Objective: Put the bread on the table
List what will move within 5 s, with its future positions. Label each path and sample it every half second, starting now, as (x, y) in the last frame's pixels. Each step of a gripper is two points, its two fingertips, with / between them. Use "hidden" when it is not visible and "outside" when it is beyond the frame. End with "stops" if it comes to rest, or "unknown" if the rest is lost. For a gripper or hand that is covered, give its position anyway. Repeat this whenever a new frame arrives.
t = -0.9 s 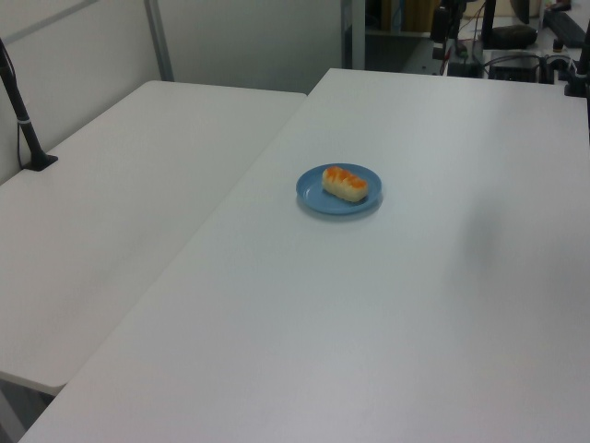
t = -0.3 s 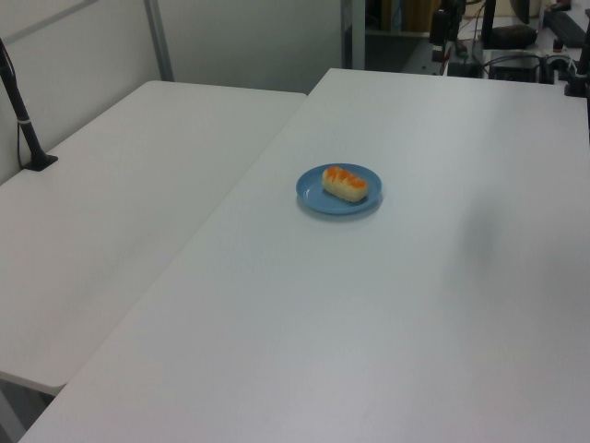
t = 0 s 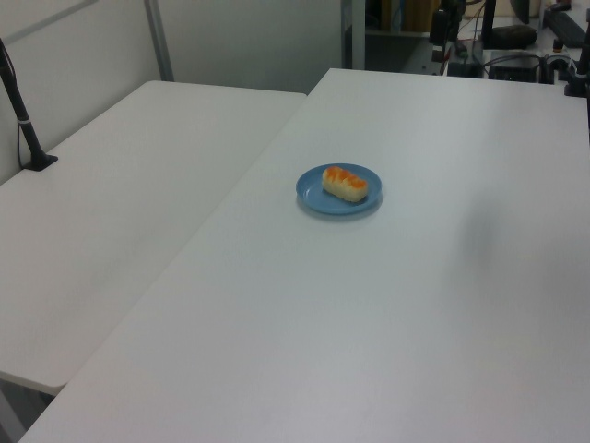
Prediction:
bread roll with orange top: (345, 184) (345, 184) (345, 184) (345, 184) (345, 184) (345, 183) (342, 180) (349, 185) (354, 219) (355, 248) (357, 256)
gripper: (450, 43)/(437, 62) (441, 52)/(429, 72) (423, 69)/(411, 89) (385, 119)/(363, 135) (362, 152)/(339, 165) (354, 178)/(332, 192) (348, 182)/(335, 191) (360, 165)/(350, 177) (362, 209)/(353, 223) (363, 246)/(354, 263) (364, 225)/(349, 252)

